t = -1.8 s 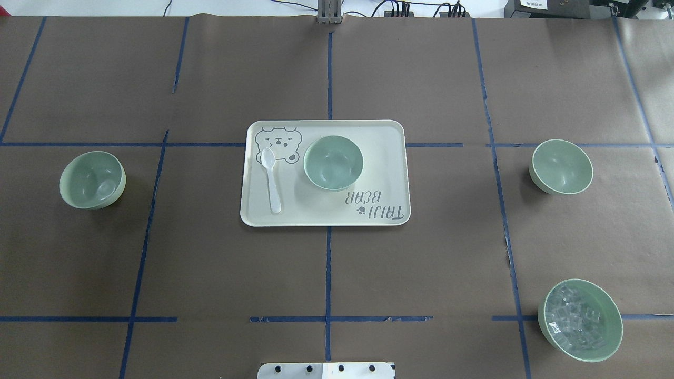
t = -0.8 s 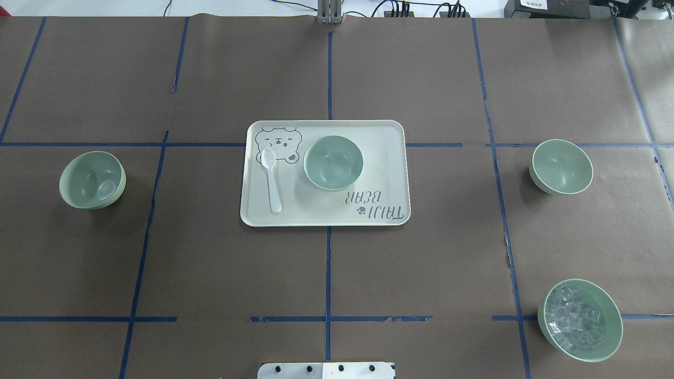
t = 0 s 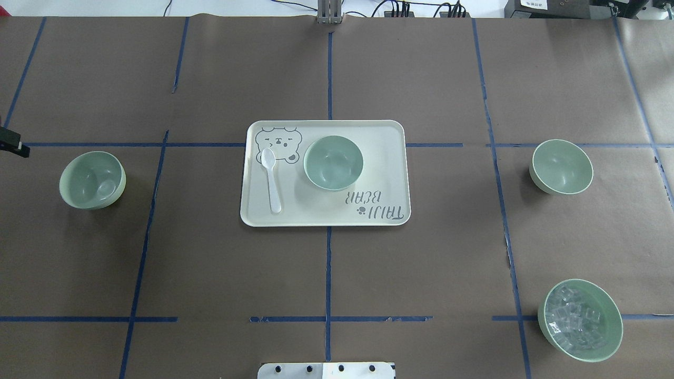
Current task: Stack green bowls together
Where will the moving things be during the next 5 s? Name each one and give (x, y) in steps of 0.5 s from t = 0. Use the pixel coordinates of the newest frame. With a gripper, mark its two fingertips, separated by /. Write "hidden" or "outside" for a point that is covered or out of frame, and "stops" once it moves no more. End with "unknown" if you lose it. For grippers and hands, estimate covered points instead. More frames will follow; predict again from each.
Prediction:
empty green bowl: (93, 180) (92, 182) (90, 185) (89, 179) (89, 153) (89, 127) (109, 106) (182, 110) (253, 122) (306, 133) (325, 142)
empty green bowl: (561, 167) (561, 167) (561, 167) (561, 167) (561, 167) (561, 167) (561, 167) (562, 169) (562, 158) (564, 141) (566, 129)
robot's left gripper: (22, 172)/(60, 166) (55, 189)/(90, 183) (73, 188)/(79, 187) (55, 186)/(57, 186) (52, 162)/(54, 161) (62, 141)/(63, 140) (82, 122)/(84, 121) (158, 129)/(159, 128) (236, 147)/(237, 146) (283, 152)/(284, 151) (301, 162)/(303, 161)
robot's right gripper: outside outside outside outside (644, 134)/outside (591, 154)/(625, 156) (576, 167)/(609, 168) (577, 171)/(592, 171) (580, 167)/(582, 167) (584, 142)/(586, 142) (587, 133)/(588, 134)

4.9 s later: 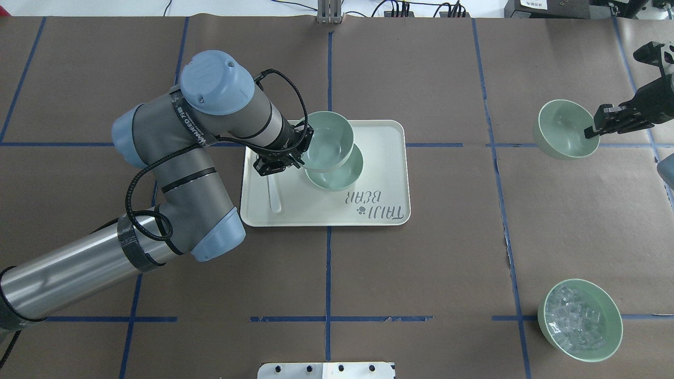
empty green bowl: (324, 141) (328, 145) (331, 150) (333, 156) (333, 161) stops
empty green bowl: (567, 130) (566, 125) (566, 121) (559, 112) (510, 99) (430, 107) (360, 135) (341, 147) (338, 152) (336, 156) (335, 157)
robot's left gripper: (299, 160)/(300, 159) (307, 168)/(308, 167) (310, 167)/(312, 166) (303, 166)/(316, 155) (277, 154)/(309, 129) (218, 133)/(258, 115) (156, 114)/(200, 102) (91, 92)/(138, 88) (49, 85)/(98, 84) (39, 85)/(88, 85) (23, 81)/(73, 82)
robot's right gripper: (587, 134)/(588, 135) (588, 129)/(589, 129) (587, 126)/(589, 127) (579, 119)/(581, 119) (536, 102)/(537, 102) (446, 116)/(448, 117) (383, 144)/(385, 144) (367, 153)/(369, 154) (361, 152)/(363, 152) (350, 147)/(375, 152) (377, 128)/(417, 136)

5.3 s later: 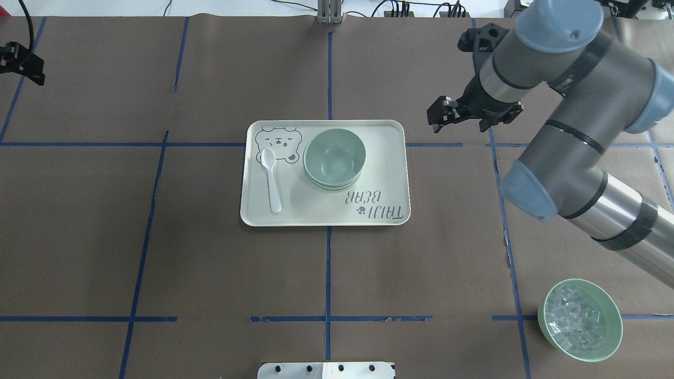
robot's left gripper: outside/(44, 81) outside outside outside outside outside outside outside outside stops
robot's right gripper: (433, 128)/(476, 128) (544, 125)/(585, 117) (669, 133)/outside outside outside outside outside stops

